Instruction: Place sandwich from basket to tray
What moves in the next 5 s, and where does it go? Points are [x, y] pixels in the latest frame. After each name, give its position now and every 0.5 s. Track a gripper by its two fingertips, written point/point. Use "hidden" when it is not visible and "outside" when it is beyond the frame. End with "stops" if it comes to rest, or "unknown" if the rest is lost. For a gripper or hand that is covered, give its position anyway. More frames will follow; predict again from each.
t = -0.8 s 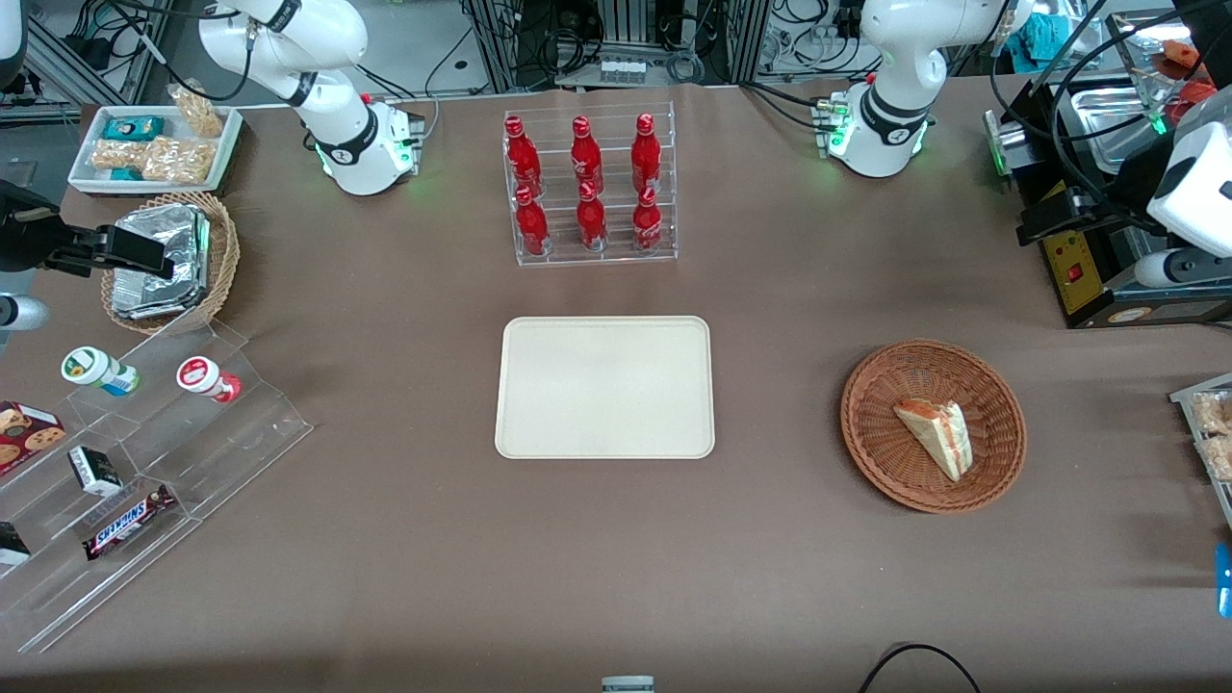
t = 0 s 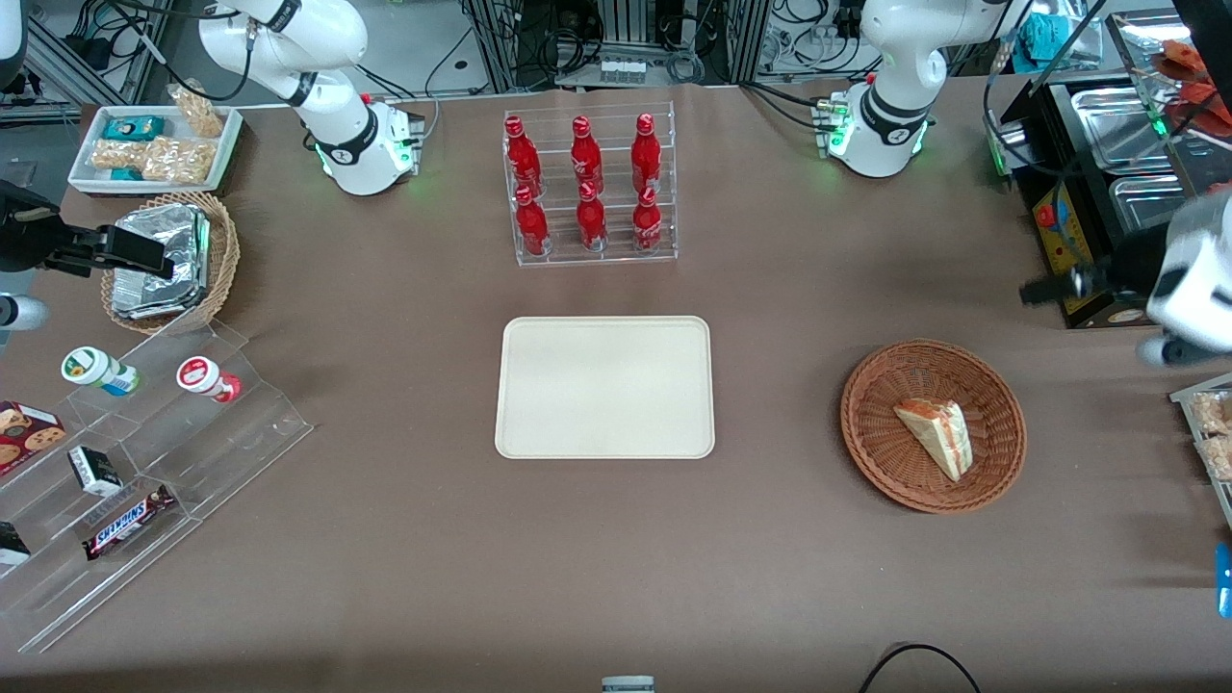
gripper: [1024, 293]/[1093, 275] [970, 384]/[1022, 360] [945, 409]/[986, 380] [935, 417]/[975, 388] [930, 422]/[971, 393] [917, 427]/[956, 398] [913, 433]/[951, 403] [918, 431]/[942, 410] [923, 426]/[933, 417] stops

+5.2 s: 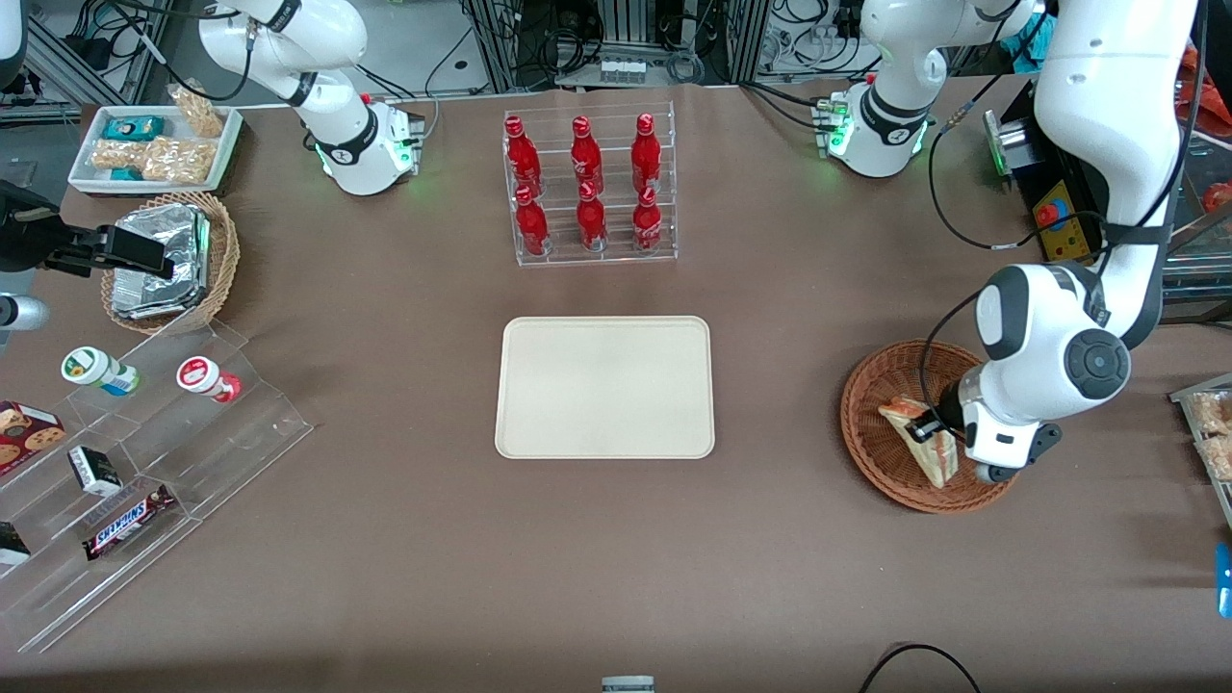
triangular sandwich: [922, 439] [807, 402] [693, 387] [630, 380] stops
gripper: [913, 426]/[920, 421] [804, 386]/[813, 383] [673, 353]/[682, 351] [619, 352]/[632, 350] [601, 362]/[636, 356] [624, 370]/[678, 360] [812, 318]/[881, 307] [973, 273]/[1044, 261] [988, 269]/[1061, 256] [989, 255]/[1064, 244] [972, 229]/[1049, 220]

